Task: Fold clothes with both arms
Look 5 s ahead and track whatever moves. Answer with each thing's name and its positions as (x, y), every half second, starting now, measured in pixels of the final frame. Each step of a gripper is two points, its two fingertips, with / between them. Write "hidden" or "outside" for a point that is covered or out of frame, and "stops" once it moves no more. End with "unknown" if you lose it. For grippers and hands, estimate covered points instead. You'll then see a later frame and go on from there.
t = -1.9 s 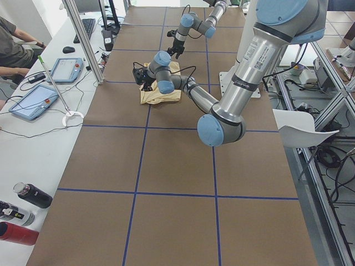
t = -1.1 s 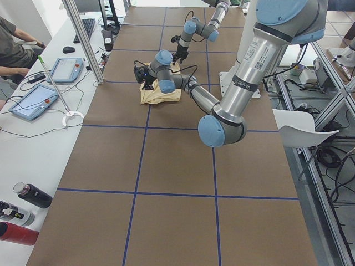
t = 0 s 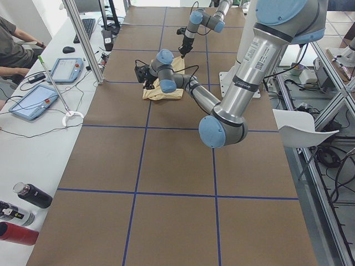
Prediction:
yellow cloth garment: (165, 80) (179, 76) (193, 71) (193, 71) (193, 71) (193, 71) (193, 71) (193, 71) (191, 72) (182, 77) (178, 80)
robot's left gripper: (144, 89)/(142, 83) (148, 83)/(146, 77) (152, 81)/(151, 75) (168, 85)/(166, 79) (188, 94)/(186, 88) (192, 92)/(190, 86) (192, 93)/(190, 88) (191, 93)/(190, 90) (182, 88)/(182, 88) (155, 85)/(155, 85) (140, 89)/(140, 88)
robot's right gripper: (181, 59)/(181, 59) (206, 56)/(206, 56) (219, 58)/(220, 57) (198, 53)/(206, 49) (173, 44)/(182, 41) (169, 45)/(178, 42) (168, 44)/(177, 41) stops

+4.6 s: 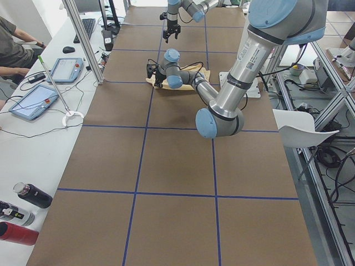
yellow cloth garment: (180, 78) (177, 80) (175, 83) stops
robot's left gripper: (150, 86)/(150, 86) (139, 89)/(139, 87) (142, 92)/(142, 85) (146, 91)/(146, 85) (146, 91)/(146, 85) (146, 91)/(146, 85) (146, 91)/(146, 85) (146, 91)/(146, 85) (155, 88)/(154, 81) (186, 85)/(183, 79) (203, 91)/(198, 86)
robot's right gripper: (167, 43)/(175, 39) (167, 45)/(176, 41) (176, 58)/(186, 56) (189, 68)/(200, 67) (193, 73)/(203, 72) (193, 74)/(202, 73) (194, 75)/(200, 75) (197, 75)/(197, 75) (197, 70)/(198, 70) stops

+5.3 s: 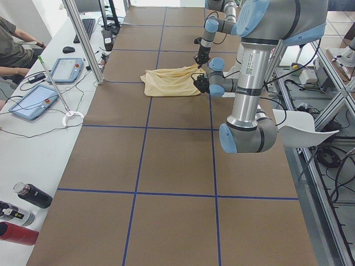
yellow cloth garment: (173, 82) (173, 82) (173, 82) (173, 81) (172, 81) (172, 81) (172, 81) (169, 82) (166, 83) stops
robot's left gripper: (204, 93)/(200, 88) (204, 93)/(200, 90) (201, 91)/(201, 91) (203, 83)/(203, 83) (208, 75)/(208, 75) (197, 74)/(197, 74) (177, 76)/(177, 76) (162, 81)/(162, 81) (151, 86)/(151, 86) (142, 89)/(140, 86) (141, 88)/(139, 80)
robot's right gripper: (199, 68)/(199, 68) (199, 68)/(199, 68) (199, 68)/(199, 68) (200, 67)/(200, 67) (204, 60)/(204, 60) (189, 55)/(190, 55) (174, 59)/(175, 59) (166, 64)/(166, 64) (158, 66)/(159, 66) (145, 64)/(153, 63) (141, 52)/(152, 50)

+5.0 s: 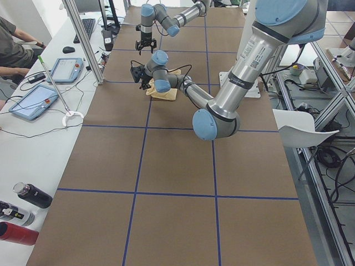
robot's left gripper: (142, 89)/(139, 80) (148, 93)/(148, 85) (146, 110)/(151, 102) (137, 144)/(148, 133) (131, 175)/(146, 161) (139, 182)/(148, 165) (144, 178)/(152, 160) (159, 176)/(167, 158) (154, 175)/(162, 157) (152, 177)/(161, 159) (151, 177)/(160, 160)
robot's right gripper: (141, 52)/(152, 50) (148, 35)/(156, 32) (157, 21)/(162, 17) (166, 11)/(167, 7) (171, 6)/(171, 2) (172, 7)/(171, 3) (172, 8)/(172, 4) (174, 7)/(174, 3) stops

